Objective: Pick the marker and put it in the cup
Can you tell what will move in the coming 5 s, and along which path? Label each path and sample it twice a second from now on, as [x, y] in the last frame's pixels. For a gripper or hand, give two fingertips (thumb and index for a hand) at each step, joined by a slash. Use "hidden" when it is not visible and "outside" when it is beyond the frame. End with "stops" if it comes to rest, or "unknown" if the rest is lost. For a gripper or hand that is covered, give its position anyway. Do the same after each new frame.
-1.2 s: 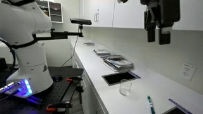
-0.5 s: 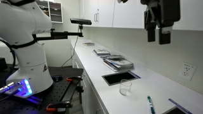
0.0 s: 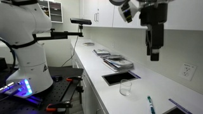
green marker: [151, 105] [151, 105] [151, 105] [151, 105] [151, 105] [152, 105] [154, 106] [157, 99] [160, 93] [141, 78] [133, 75]
human hand: outside outside [4, 57]/[7, 60] [6, 54]/[10, 57] [7, 53]/[11, 56] [6, 53]/[11, 56] [5, 54]/[9, 57] outside outside outside outside
gripper: [156, 60]/[151, 55] [142, 78]/[147, 73] [143, 85]/[152, 82] [144, 92]/[155, 90] [146, 99]/[158, 99] [145, 102]/[154, 102] [150, 102]/[153, 102] [154, 99]/[157, 99] [154, 87]/[157, 87] [136, 74]/[138, 73] [127, 69]/[129, 68]

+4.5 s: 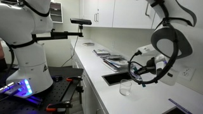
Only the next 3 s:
green marker: [139, 77] [132, 75] [127, 75] [126, 79] [125, 85] stops
gripper: [135, 74]/[138, 73] [126, 69]/[128, 68] [124, 71]/[126, 71] [124, 74]/[127, 72] [129, 74]/[136, 69] [134, 75]/[140, 69] [140, 78]/[146, 71]

